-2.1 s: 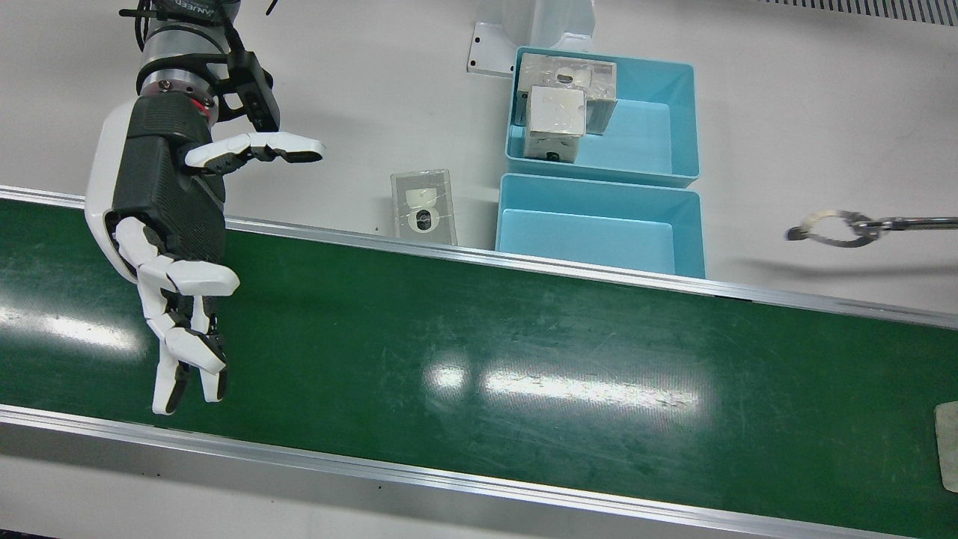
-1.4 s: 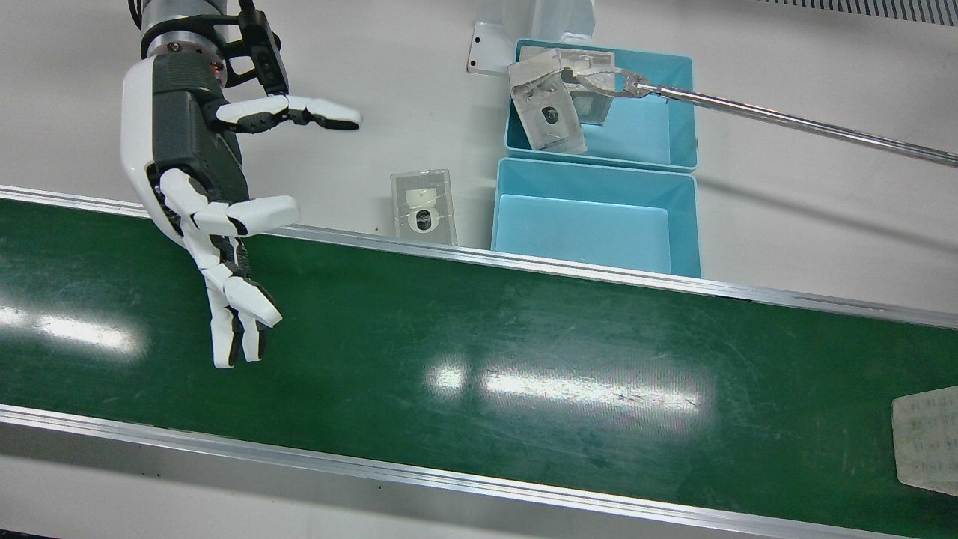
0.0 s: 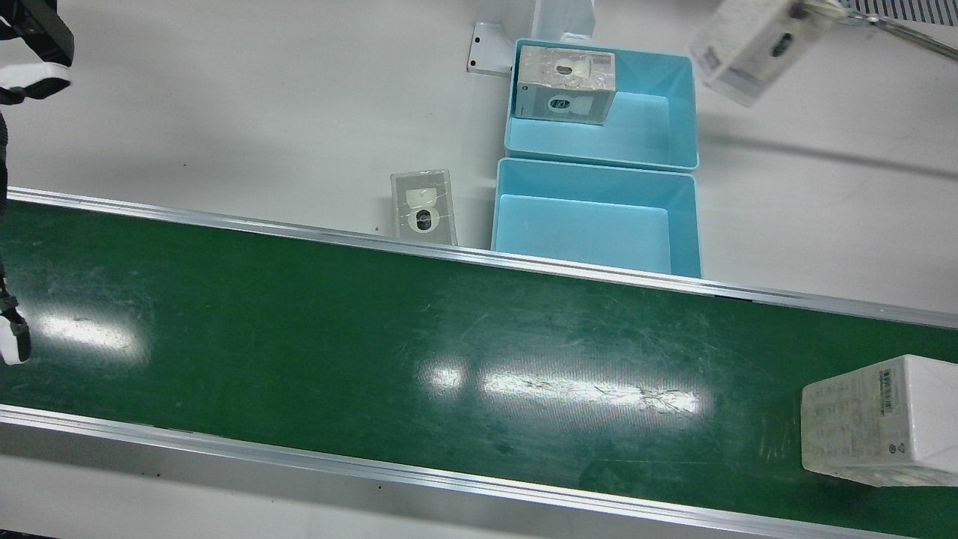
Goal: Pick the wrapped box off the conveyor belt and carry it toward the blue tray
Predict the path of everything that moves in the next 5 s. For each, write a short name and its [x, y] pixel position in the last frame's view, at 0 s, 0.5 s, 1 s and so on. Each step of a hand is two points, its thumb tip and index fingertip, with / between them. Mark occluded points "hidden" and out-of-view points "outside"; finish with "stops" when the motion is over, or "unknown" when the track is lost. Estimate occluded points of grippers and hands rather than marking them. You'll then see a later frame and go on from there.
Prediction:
large wrapped white box: [895, 422] [865, 417] [834, 412] [795, 406] [757, 401] [720, 395] [683, 390] [644, 384] [605, 379] [566, 373] [526, 368]
metal grabber tool: [874, 22] [903, 89] [923, 144] [905, 150] [894, 154] stops
five-fingered robot hand: [69, 78]/[21, 359] [115, 104]/[66, 359] [152, 130]/[103, 364] [158, 151]/[108, 387] [174, 160]/[121, 398] [205, 150]/[148, 389] [236, 141]/[174, 381] [279, 149]/[220, 357] [299, 168]/[241, 358] [302, 192]/[243, 379] [309, 209]/[251, 391]

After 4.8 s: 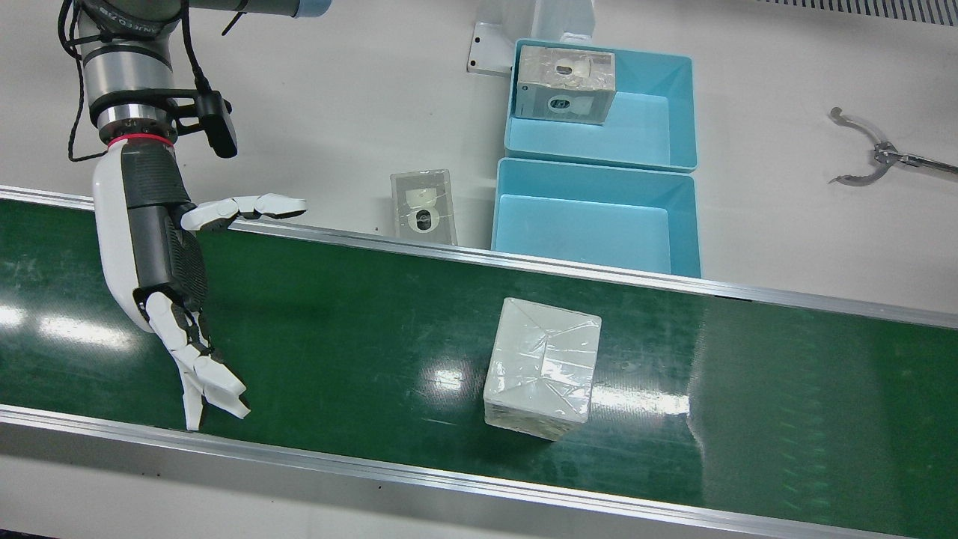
large wrapped white box: [542, 370] [501, 365] [461, 360] [421, 354] [381, 349] [348, 343] [344, 317] [380, 260] [416, 203] [550, 130] [639, 105]
five-fingered robot hand: [304, 207]/[244, 391] [316, 212]/[262, 391] [329, 220]/[280, 393] [343, 232]/[297, 405] [351, 242]/[306, 414] [358, 247]/[319, 407] [370, 230]/[343, 378] [390, 182]/[381, 325] [411, 133]/[419, 271] [549, 50]/[557, 185] [633, 15]/[657, 128]

